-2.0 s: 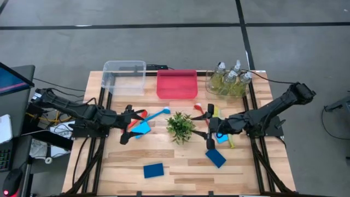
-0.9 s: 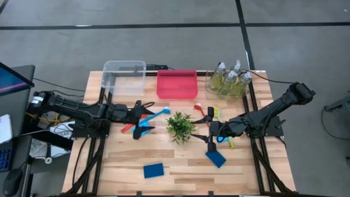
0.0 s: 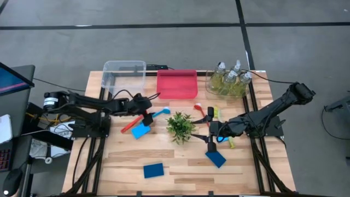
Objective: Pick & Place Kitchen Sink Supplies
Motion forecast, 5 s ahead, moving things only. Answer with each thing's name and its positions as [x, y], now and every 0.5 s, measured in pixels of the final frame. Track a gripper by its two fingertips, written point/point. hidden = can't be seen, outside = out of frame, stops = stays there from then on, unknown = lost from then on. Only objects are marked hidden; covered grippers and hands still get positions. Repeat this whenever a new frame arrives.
blue dish brush: [156, 115] [156, 115] [156, 115] [156, 114] [156, 114] [156, 114] [156, 114] [156, 114] [156, 115] [153, 109] [145, 95]
left gripper: [152, 106]/[156, 113] [154, 110]/[159, 115] [153, 111]/[157, 116] [153, 112]/[157, 114] [154, 112]/[159, 114] [155, 112]/[159, 114] [155, 112]/[159, 114] [158, 111]/[161, 114] [159, 112]/[161, 115] [155, 106]/[158, 109] [146, 92]/[148, 94]

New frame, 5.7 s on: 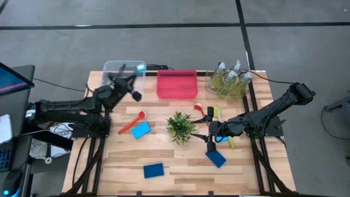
blue dish brush: [133, 76] [129, 68] [129, 79] stops
left gripper: [132, 72]/[136, 74] [128, 67]/[131, 68] [125, 73]/[132, 76] [129, 76]/[137, 80] [132, 94]/[139, 100] [134, 113]/[140, 120] [134, 117]/[139, 124] [134, 118]/[138, 124] [134, 119]/[137, 123] [135, 119]/[137, 122] [137, 117]/[139, 119]

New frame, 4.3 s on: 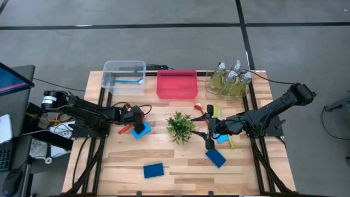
red dish brush: [133, 122] [134, 122] [138, 116] [135, 102] [124, 81] [123, 72] [126, 77] [127, 81] stops
left gripper: [135, 119]/[137, 123] [135, 119]/[137, 122] [139, 112]/[141, 115] [136, 98]/[138, 100] [125, 75]/[128, 77] [122, 68]/[128, 71] [123, 73]/[133, 77] [125, 73]/[137, 79] [136, 83]/[144, 90] [148, 95]/[152, 103] [157, 105]/[159, 114]
right gripper: [190, 119]/[191, 131] [190, 119]/[191, 131] [190, 119]/[191, 131] [190, 119]/[191, 131] [190, 119]/[191, 131] [191, 120]/[191, 131] [192, 118]/[192, 129] [196, 112]/[193, 122] [205, 112]/[200, 121] [215, 114]/[208, 122] [224, 116]/[215, 123]

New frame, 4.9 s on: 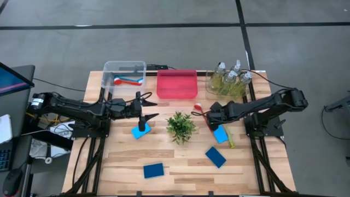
yellow-green scrub brush: [223, 125] [224, 126] [225, 125] [226, 123] [223, 118] [215, 118] [203, 129] [189, 132] [179, 130] [176, 129] [175, 129]
left gripper: [157, 105]/[159, 114] [157, 105]/[159, 114] [157, 105]/[159, 114] [157, 105]/[159, 114] [157, 105]/[159, 114] [158, 108]/[159, 118] [160, 118]/[158, 127] [166, 122]/[164, 131] [172, 125]/[171, 135] [174, 127]/[174, 137] [174, 127]/[174, 134]
right gripper: [224, 115]/[215, 123] [224, 118]/[217, 123] [224, 120]/[219, 123] [223, 117]/[220, 120] [222, 113]/[218, 116] [215, 115]/[213, 119] [204, 125]/[203, 132] [192, 129]/[192, 137] [183, 127]/[183, 135] [179, 126]/[178, 134] [179, 126]/[177, 134]

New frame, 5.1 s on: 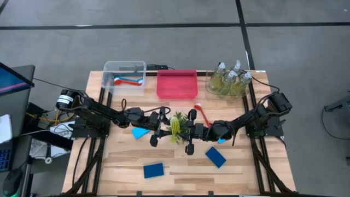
yellow-green scrub brush: [174, 129] [174, 128] [174, 128] [174, 128] [174, 128] [173, 126] [161, 119] [149, 113] [147, 111] [146, 110] [146, 109]
left gripper: [174, 127]/[174, 133] [174, 129]/[174, 132] [174, 129]/[174, 132] [174, 129]/[174, 132] [174, 129]/[174, 132] [174, 128]/[174, 131] [165, 121]/[165, 124] [156, 115]/[156, 118] [155, 113]/[155, 116] [153, 111]/[153, 115] [153, 110]/[153, 113]
right gripper: [179, 126]/[177, 134] [179, 124]/[177, 132] [179, 124]/[177, 132] [179, 124]/[177, 132] [179, 123]/[177, 132] [180, 121]/[176, 132] [182, 124]/[180, 135] [184, 127]/[184, 138] [185, 127]/[185, 137] [185, 127]/[186, 135] [186, 126]/[186, 134]

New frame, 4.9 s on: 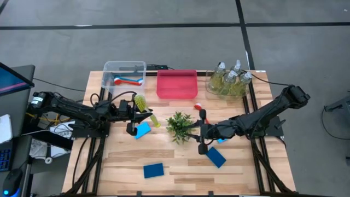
yellow-green scrub brush: [145, 109] [146, 109] [148, 103] [146, 79] [134, 60] [130, 59] [132, 63] [130, 64] [127, 65] [121, 65] [122, 65]
left gripper: [153, 110]/[153, 113] [153, 109]/[153, 113] [152, 102]/[154, 105] [144, 80]/[146, 82] [128, 62]/[131, 64] [125, 61]/[128, 64] [127, 65]/[131, 68] [125, 65]/[132, 69] [123, 66]/[133, 71] [123, 66]/[134, 72] [128, 71]/[138, 77]
right gripper: [186, 127]/[186, 135] [185, 123]/[185, 130] [186, 120]/[186, 127] stops

